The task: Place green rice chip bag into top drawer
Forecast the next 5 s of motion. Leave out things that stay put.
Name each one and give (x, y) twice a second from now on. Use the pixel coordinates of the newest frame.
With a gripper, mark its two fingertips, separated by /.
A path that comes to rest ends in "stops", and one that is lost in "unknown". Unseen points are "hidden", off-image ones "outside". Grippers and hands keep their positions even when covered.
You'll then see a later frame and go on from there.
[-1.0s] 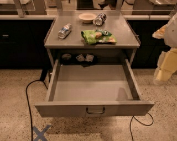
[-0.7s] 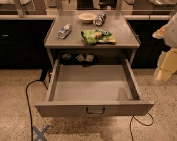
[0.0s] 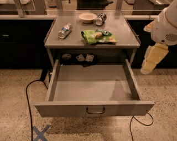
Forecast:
green rice chip bag: (98, 37) (98, 37) (98, 37) (98, 37) (98, 37) (98, 37) (98, 37) (97, 36) (97, 36) (96, 36) (90, 41)
robot gripper: (145, 72)/(144, 29) (135, 59)/(136, 23) (129, 51)/(130, 19) (123, 47)/(124, 17) (115, 46)/(114, 18) (106, 45)/(105, 19) (102, 43)/(101, 22) (100, 40)/(99, 26) (98, 37)/(97, 29) (99, 38)/(98, 30) (95, 44)/(94, 34)

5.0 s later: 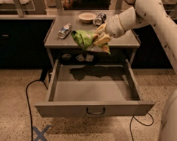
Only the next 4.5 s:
green rice chip bag: (90, 41) (84, 58) (83, 68) (85, 74) (87, 80) (90, 84) (90, 85) (90, 84) (91, 84) (92, 83)
robot gripper: (95, 44)/(94, 34) (88, 60)/(86, 50) (86, 69)/(85, 60) (87, 75)/(87, 66) (88, 81)/(88, 72) (91, 84)/(90, 77) (92, 86)/(91, 78) (92, 86)/(91, 78) (92, 85)/(91, 78) (94, 92)/(94, 71)

